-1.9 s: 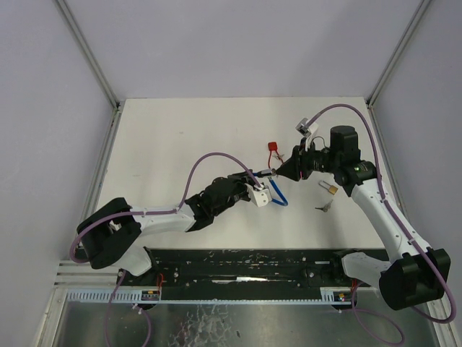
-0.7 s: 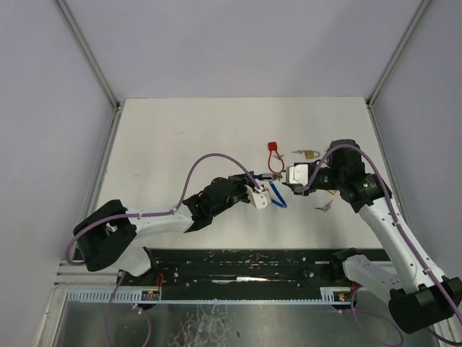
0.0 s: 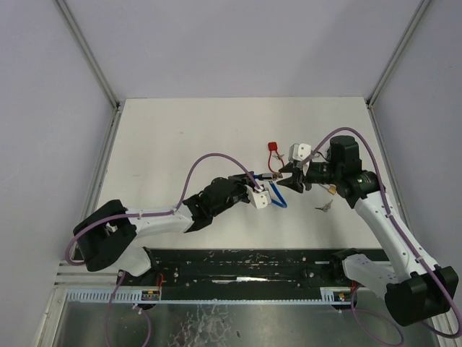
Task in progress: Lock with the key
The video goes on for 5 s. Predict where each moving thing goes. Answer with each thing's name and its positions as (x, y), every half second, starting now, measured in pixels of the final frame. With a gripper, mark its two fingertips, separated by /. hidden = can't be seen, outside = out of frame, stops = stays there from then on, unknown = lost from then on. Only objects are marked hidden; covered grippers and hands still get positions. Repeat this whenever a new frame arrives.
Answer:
blue cable lock: (271, 190) (271, 190) (271, 190) (271, 190) (271, 190) (271, 191) (270, 191) (268, 192) (260, 191) (244, 184) (230, 173)
small silver keys: (279, 176) (279, 176) (280, 177) (279, 177) (279, 176) (282, 177) (286, 177) (287, 175) (286, 170) (284, 166) (283, 169)
robot's left gripper: (253, 174)/(254, 176) (253, 174)/(254, 176) (254, 175)/(254, 176) (254, 174)/(254, 176) (253, 174)/(254, 176) (255, 174)/(255, 176) (260, 173)/(261, 175) (262, 183)/(262, 186) (255, 168)/(256, 170) (237, 167)/(238, 169) (224, 163)/(226, 164)
robot's right gripper: (277, 182)/(279, 171) (277, 177)/(278, 174) (280, 176)/(280, 175) (281, 186)/(281, 174) (277, 180)/(278, 175) (281, 175)/(281, 175) (288, 176)/(288, 176) (287, 176)/(287, 176) (287, 164)/(287, 164) (284, 156)/(284, 156) (288, 170)/(288, 170)

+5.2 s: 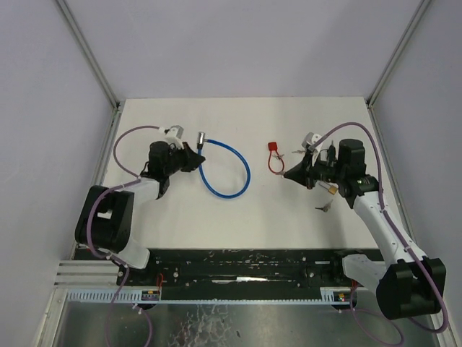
blue cable lock: (224, 166) (201, 162) stops
small silver keys: (282, 174) (280, 172) (280, 172) (280, 172) (280, 171) (280, 171) (280, 171) (280, 173) (271, 174) (234, 159) (217, 167)
robot's left gripper: (203, 157)/(205, 157) (175, 158)/(181, 154) (162, 154)/(176, 142) (205, 157)/(214, 162) (245, 183)/(259, 204) (265, 170)/(283, 184) (269, 167)/(281, 174) (278, 170)/(279, 171) (270, 175)/(271, 176) (232, 156)/(233, 156) (210, 160)/(212, 159)

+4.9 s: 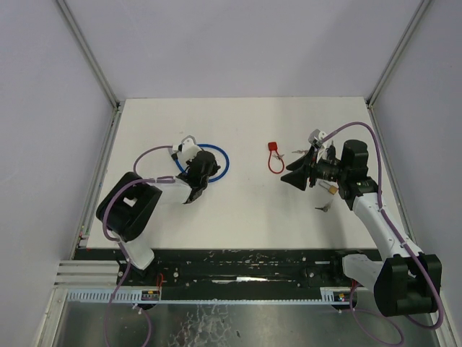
robot's left gripper: (212, 160)/(213, 159) (202, 166)/(207, 161) (195, 157)/(206, 147) (191, 156)/(202, 146) (184, 156)/(195, 144) (192, 157)/(210, 154) (196, 147)/(216, 154) (199, 148)/(218, 158) stops
robot's right gripper: (282, 177)/(286, 167) (282, 177)/(287, 167) (282, 177)/(287, 167) (282, 177)/(287, 167) (283, 177)/(288, 166) (296, 166)/(314, 149) (309, 153)/(334, 142) (313, 149)/(339, 139) stops

